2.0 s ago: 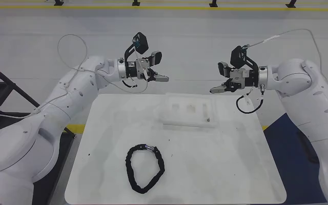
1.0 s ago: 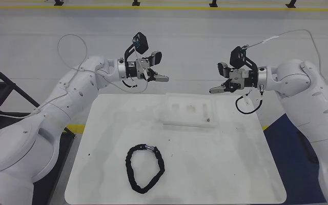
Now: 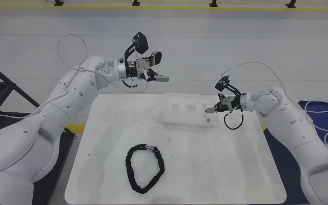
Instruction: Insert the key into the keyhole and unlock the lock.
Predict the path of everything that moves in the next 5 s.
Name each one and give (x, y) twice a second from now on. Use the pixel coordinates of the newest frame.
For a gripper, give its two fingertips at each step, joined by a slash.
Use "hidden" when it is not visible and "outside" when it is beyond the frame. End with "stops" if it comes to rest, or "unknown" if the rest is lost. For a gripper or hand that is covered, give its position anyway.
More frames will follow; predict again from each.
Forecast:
small metal key: (208, 120) (208, 120) (208, 120) (208, 120) (208, 120) (208, 120) (208, 120) (208, 117) (208, 115) (207, 114) (203, 113)
robot's right gripper: (205, 113)/(216, 99) (202, 114)/(217, 109) (198, 117)/(216, 116) (197, 117)/(215, 116) (196, 118)/(216, 116) (194, 121)/(215, 120) (200, 121)/(209, 120) (204, 121)/(208, 122) (206, 119)/(207, 119) (206, 114)/(206, 114) (199, 115)/(200, 114)

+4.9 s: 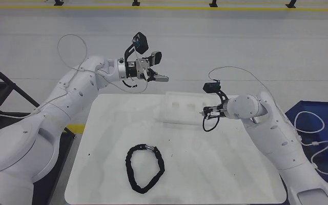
robot's left gripper: (161, 55)/(168, 79) (161, 55)/(168, 79) (161, 55)/(168, 79) (161, 55)/(168, 80) (153, 75)/(162, 99) (152, 94)/(154, 120) (155, 112)/(152, 138) (155, 112)/(153, 138) (148, 125)/(142, 153) (150, 132)/(143, 160) (152, 140)/(147, 156)
robot's right gripper: (201, 114)/(201, 114) (200, 114)/(200, 114) (206, 109)/(206, 109) stops

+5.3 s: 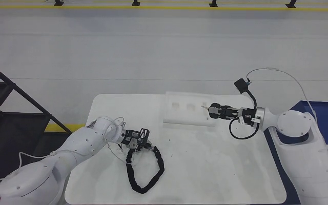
small metal key: (207, 109) (207, 109) (205, 117) (204, 123) (204, 125) (202, 131) (202, 131) (202, 131) (202, 131) (200, 131) (198, 131)
black chain lock: (145, 168) (150, 159) (162, 145) (172, 138) (178, 137) (179, 140) (183, 141) (187, 142) stops
robot's left gripper: (150, 146)/(150, 147) (158, 138)/(158, 139) (166, 128)/(166, 129) (179, 124)/(178, 126) (183, 123)/(183, 124) (186, 127)/(186, 128) (194, 128)/(194, 130) stops
robot's right gripper: (206, 109)/(206, 109) (206, 109)/(206, 109) (204, 119)/(204, 119) (203, 126)/(203, 126) (203, 126)/(203, 126) (201, 133)/(201, 132) (197, 137)/(197, 137) (200, 134)/(200, 133) stops

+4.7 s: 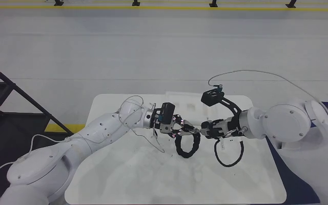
small metal key: (200, 131) (197, 131) (195, 131) (193, 130) (196, 125) (194, 121) (192, 117) (194, 116) (194, 119) (194, 124) (193, 126)
black chain lock: (188, 142) (187, 141) (187, 142) (186, 142) (184, 140) (179, 136) (180, 133) (181, 132) (182, 133) (181, 135) (180, 136)
robot's left gripper: (194, 129)/(194, 130) (195, 129)/(194, 130) (194, 129)/(194, 130) (194, 129)/(194, 131) (189, 125)/(189, 126) (184, 120)/(184, 121) (185, 118)/(185, 119) (186, 117)/(186, 118) (188, 118)/(188, 119) (186, 124)/(186, 125) (186, 126)/(186, 127)
robot's right gripper: (199, 132)/(200, 132) (197, 132)/(198, 132) (195, 133)/(196, 132) (188, 134)/(200, 128) (192, 146)/(208, 121) (195, 150)/(209, 123) (195, 146)/(205, 113) (190, 152)/(198, 114) (186, 153)/(193, 115) (195, 148)/(198, 109) (196, 138)/(197, 116)

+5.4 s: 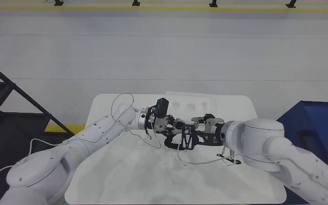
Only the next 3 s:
small metal key: (192, 128) (192, 128) (192, 128) (190, 128) (186, 131) (181, 148) (187, 159)
black chain lock: (180, 137) (181, 138) (183, 140) (183, 142) (181, 145) (179, 150) (179, 153)
robot's left gripper: (186, 127)/(186, 128) (186, 127)/(186, 128) (187, 129)/(187, 130) (186, 128)/(186, 129) (178, 128)/(178, 129) (176, 147)/(175, 147) (180, 124)/(175, 150)
robot's right gripper: (194, 134)/(194, 118) (191, 131)/(191, 125) (188, 128)/(188, 128) (187, 128)/(188, 127) (190, 139)/(203, 113) (196, 137)/(209, 111) (198, 137)/(207, 109)

